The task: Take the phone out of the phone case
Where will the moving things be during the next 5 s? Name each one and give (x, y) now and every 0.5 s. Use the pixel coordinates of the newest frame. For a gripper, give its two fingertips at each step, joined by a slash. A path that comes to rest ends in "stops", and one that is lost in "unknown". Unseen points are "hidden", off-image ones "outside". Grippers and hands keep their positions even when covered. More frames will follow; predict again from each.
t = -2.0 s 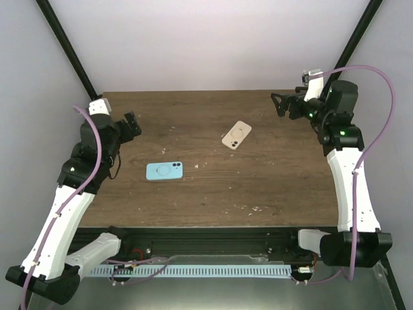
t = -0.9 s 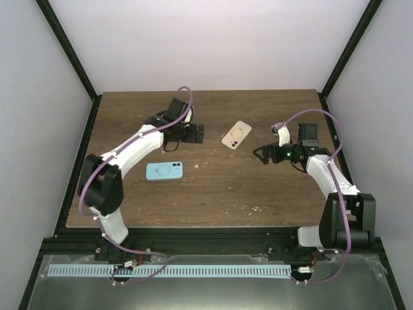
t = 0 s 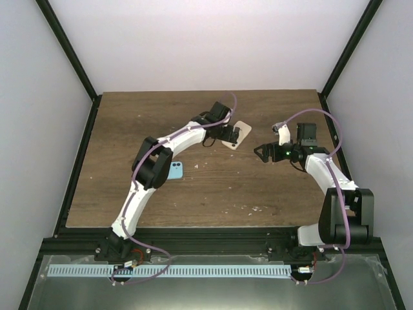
beige phone case: (236, 135) (237, 136) (236, 138) (220, 157) (216, 173) (211, 188) (210, 189) (210, 189) (210, 189) (225, 192) (227, 189)
dark blue phone with black screen: (236, 135) hidden hidden hidden hidden (210, 189) (210, 189) (210, 189) (210, 189) (225, 192) (227, 189)
robot's left gripper: (218, 130)/(237, 135) (220, 134)/(239, 142) (222, 137)/(236, 145) (205, 161)/(220, 169) (194, 188)/(210, 201) (170, 166)/(193, 171) (150, 165)/(173, 167) (146, 166)/(170, 169) (147, 166)/(170, 169) (172, 172)/(183, 182) (202, 192)/(206, 211)
robot's right gripper: (255, 150)/(272, 146) (255, 151)/(272, 146) (255, 151)/(272, 147) (256, 151)/(273, 147) (250, 160)/(263, 147) (232, 172)/(231, 148) (219, 193)/(208, 173) (222, 196)/(209, 178) (222, 194)/(211, 180) (236, 198)/(228, 183) (237, 197)/(232, 180)

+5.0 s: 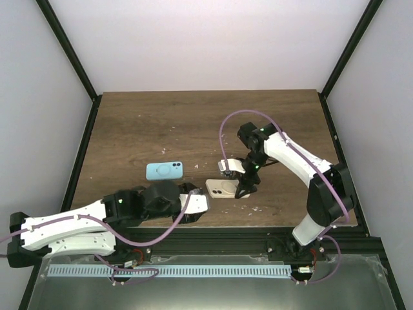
beige phone case: (227, 189) (223, 196) (222, 199) (216, 196) (209, 189) (207, 189) (209, 177) (209, 160) stops
dark blue phone with black screen: (227, 189) hidden hidden hidden (208, 190) (207, 190) (209, 178) (209, 160) stops
robot's left gripper: (203, 192)/(206, 211) (211, 191)/(209, 205) (209, 197)/(208, 199) (199, 197)/(198, 199) (190, 190)/(191, 192) (190, 188)/(191, 190) (180, 154)/(194, 171) (187, 141)/(198, 148) (198, 146)/(200, 151) stops
robot's right gripper: (237, 197)/(231, 181) (232, 205)/(225, 188) (231, 207)/(225, 192) (227, 201)/(220, 179) (215, 190)/(214, 175) (214, 187)/(214, 183) (222, 172)/(222, 170) (220, 161)/(220, 160) stops

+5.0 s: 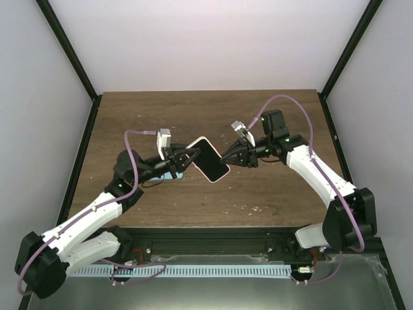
beige phone case: (208, 160) (208, 159) (204, 161) (198, 168) (199, 170) (199, 171) (199, 173) (199, 174) (199, 177) (199, 182) (198, 186)
dark blue phone with black screen: (208, 160) (208, 159) (204, 161) (198, 168) (199, 170) (199, 171) (199, 173) (199, 174) (199, 177) (199, 182) (198, 186)
robot's left gripper: (199, 148)/(201, 151) (201, 150)/(201, 151) (204, 150)/(204, 151) (195, 162)/(196, 163) (195, 157)/(195, 158) (195, 160)/(195, 161) (195, 161)/(195, 162) (195, 162)/(195, 163) (196, 165)/(195, 166) (197, 168)/(197, 169) (198, 172)/(198, 173)
robot's right gripper: (221, 160)/(221, 159) (221, 160)/(220, 158) (224, 168)/(221, 152) (225, 182)/(223, 169) (221, 202)/(217, 188) (219, 196)/(216, 185) (218, 195)/(216, 184) (215, 196)/(213, 187) (213, 197)/(212, 191) (214, 201)/(212, 196) (212, 204)/(210, 200)

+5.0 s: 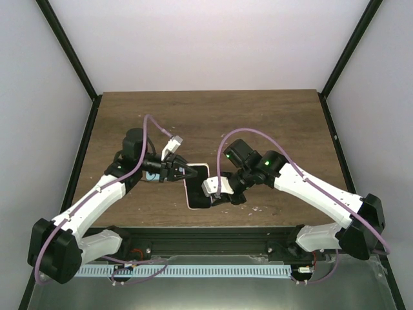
beige phone case: (197, 186) (200, 178) (199, 172) (200, 170) (200, 166) (204, 164) (211, 164) (219, 165) (231, 166) stops
dark blue phone with black screen: (197, 187) (200, 178) (199, 173) (200, 170) (200, 166) (204, 165) (210, 164) (218, 165) (229, 166) stops
robot's left gripper: (198, 172)/(197, 173) (199, 166)/(199, 167) (199, 160)/(199, 161) (199, 159)/(199, 160) (199, 154)/(199, 155) (201, 154)/(201, 155) (204, 150)/(205, 152) (194, 150)/(204, 150) (212, 172)/(222, 178) (229, 177)/(235, 181) (231, 177)/(235, 180)
robot's right gripper: (212, 205)/(210, 200) (214, 193)/(213, 189) (212, 185)/(211, 180) (208, 181)/(208, 170) (205, 171)/(206, 161) (206, 172)/(205, 164) (211, 173)/(211, 173) (227, 171)/(228, 171) (234, 173)/(235, 173) (234, 176)/(235, 177) (233, 176)/(234, 176)

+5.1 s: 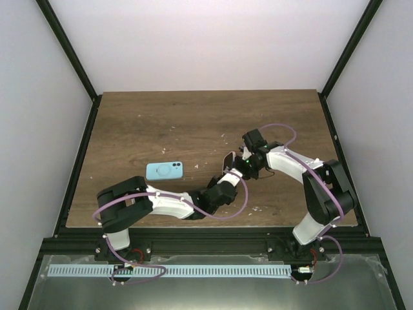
beige phone case: (230, 169) (229, 168) (229, 167) (228, 166) (228, 166) (229, 165) (232, 160) (249, 145) (279, 143) (290, 147) (291, 149)
dark blue phone with black screen: (228, 169) (227, 168) (226, 167) (225, 166) (222, 165) (217, 162) (212, 159) (210, 165) (215, 167) (217, 168) (226, 167)
robot's left gripper: (230, 177)/(234, 180) (227, 175)/(232, 179) (224, 171)/(229, 175) (224, 171)/(226, 172) (223, 172)/(223, 172) (214, 167)/(215, 168) (209, 166)/(210, 166) (207, 173)/(208, 174) (212, 176)/(213, 176) (213, 177)/(214, 177) (226, 173)/(227, 173)
robot's right gripper: (232, 176)/(233, 176) (231, 175)/(232, 175) (230, 173)/(230, 173) (229, 171)/(230, 171) (227, 172)/(228, 172) (235, 171)/(236, 171) (234, 166)/(235, 166) (256, 150)/(256, 150) (292, 146)/(293, 146) (295, 153)/(297, 153) (302, 150)/(308, 151)

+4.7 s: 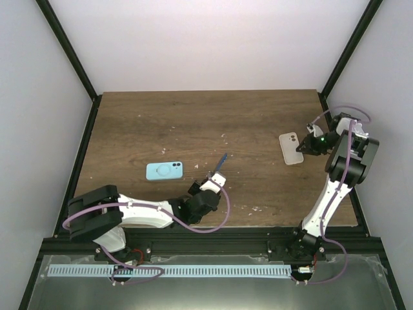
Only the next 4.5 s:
dark blue phone with black screen: (217, 169) (232, 167) (236, 162) (245, 158) stops
robot's left gripper: (214, 177)/(214, 178) (233, 170)/(234, 170) (239, 163)/(240, 164) (247, 161)/(248, 162) (252, 166)/(255, 171) (227, 152)/(242, 162) (164, 148)/(185, 147) (160, 162)/(181, 161) (156, 181)/(177, 182) (158, 164)/(178, 164)
robot's right gripper: (297, 151)/(301, 152) (299, 147)/(306, 148) (291, 141)/(298, 141) (291, 138)/(297, 138) (291, 138)/(298, 139) (289, 140)/(296, 139) (278, 145)/(285, 143) (277, 147)/(284, 145) stops

